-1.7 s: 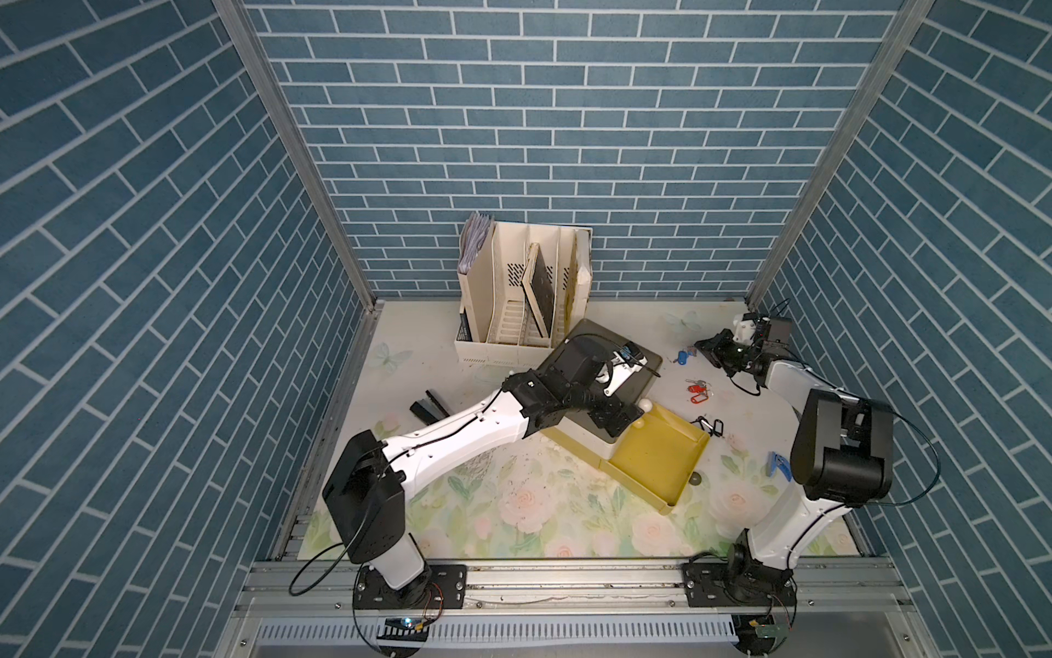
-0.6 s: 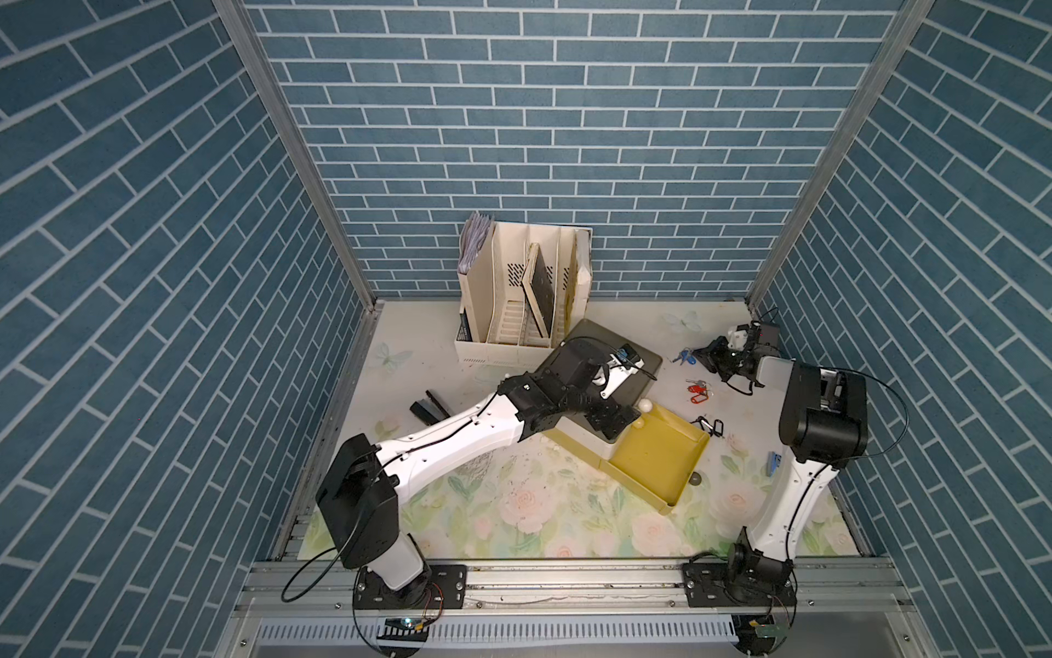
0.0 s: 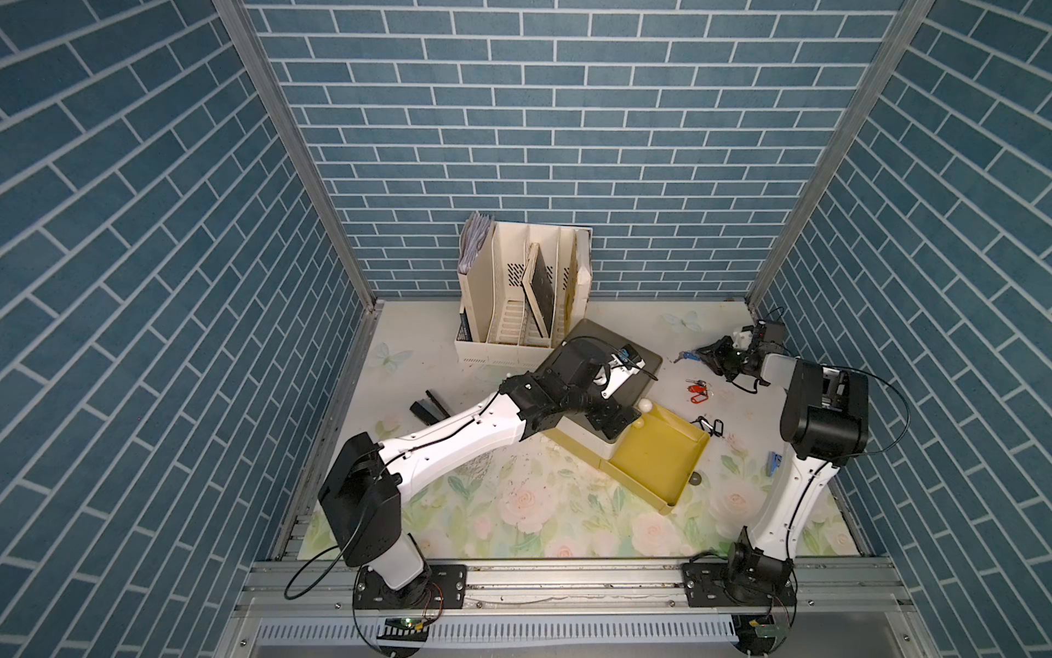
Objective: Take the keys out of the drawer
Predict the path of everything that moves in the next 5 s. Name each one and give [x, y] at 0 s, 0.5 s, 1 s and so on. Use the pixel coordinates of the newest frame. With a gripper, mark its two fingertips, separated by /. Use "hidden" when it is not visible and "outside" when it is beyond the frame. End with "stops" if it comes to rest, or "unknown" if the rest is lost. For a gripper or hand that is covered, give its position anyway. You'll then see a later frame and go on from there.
yellow drawer: [656, 452] [656, 452] [656, 452] [656, 452] [656, 452] [651, 449] [638, 441] [626, 433] [616, 426] [606, 420] [599, 415]
robot's left gripper: [610, 380]/[639, 416] [607, 369]/[640, 403] [592, 351]/[631, 371] [591, 355]/[629, 371] [592, 356]/[629, 371] [589, 362]/[626, 377] stops
robot's right gripper: [701, 349]/[703, 354] [706, 344]/[711, 351] [701, 408]/[714, 421] [690, 444]/[704, 457] [708, 450]/[708, 450] [695, 456]/[695, 456] [679, 448]/[679, 448] [666, 442]/[666, 442] [656, 435]/[656, 435] [644, 426]/[644, 426] [635, 426]/[635, 426]

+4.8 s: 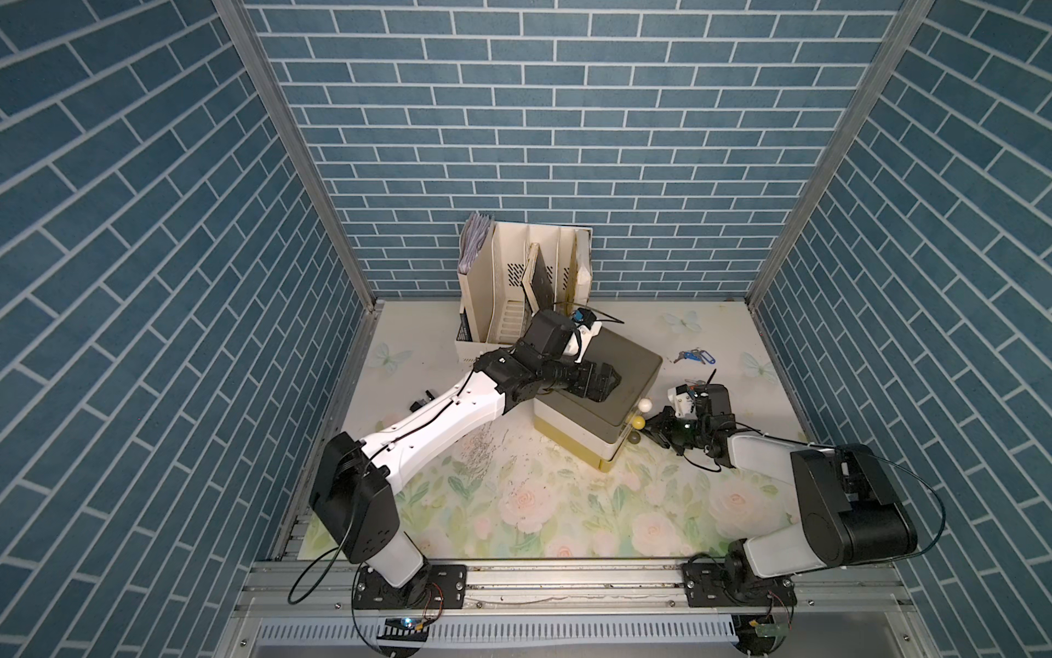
robot's left gripper: [582, 365]/[619, 380] [580, 368]/[617, 382] [578, 368]/[615, 382] [564, 350]/[603, 363] [549, 335]/[590, 349] [534, 335]/[577, 348] [496, 335]/[544, 344] [432, 361]/[484, 361] [408, 390]/[460, 386] [405, 397]/[454, 391] [398, 392]/[446, 389]
robot's right gripper: [638, 425]/[638, 425] [634, 426]/[634, 426] [637, 424]/[637, 424] [683, 402]/[683, 402] [688, 370]/[704, 380] [684, 357]/[715, 365] [687, 366]/[723, 362] [692, 369]/[730, 365] [700, 384]/[742, 384] stops

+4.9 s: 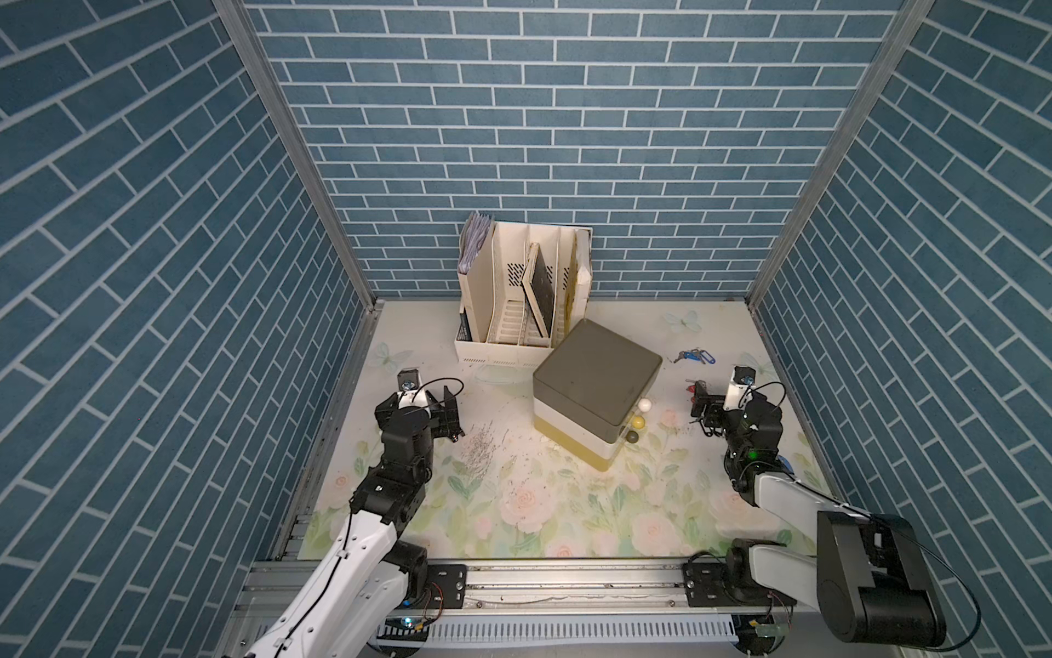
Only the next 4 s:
robot's left gripper: [397, 395]/[446, 389] [413, 386]/[458, 389] [410, 389]/[453, 392] [418, 388]/[460, 392] [393, 394]/[436, 386] [412, 382]/[453, 383] stops
robot's right gripper: [699, 383]/[740, 386] [699, 382]/[739, 384] [698, 386]/[739, 387] [700, 395]/[743, 394] [742, 388]/[784, 405] [699, 395]/[739, 394] [688, 383]/[727, 379] stops

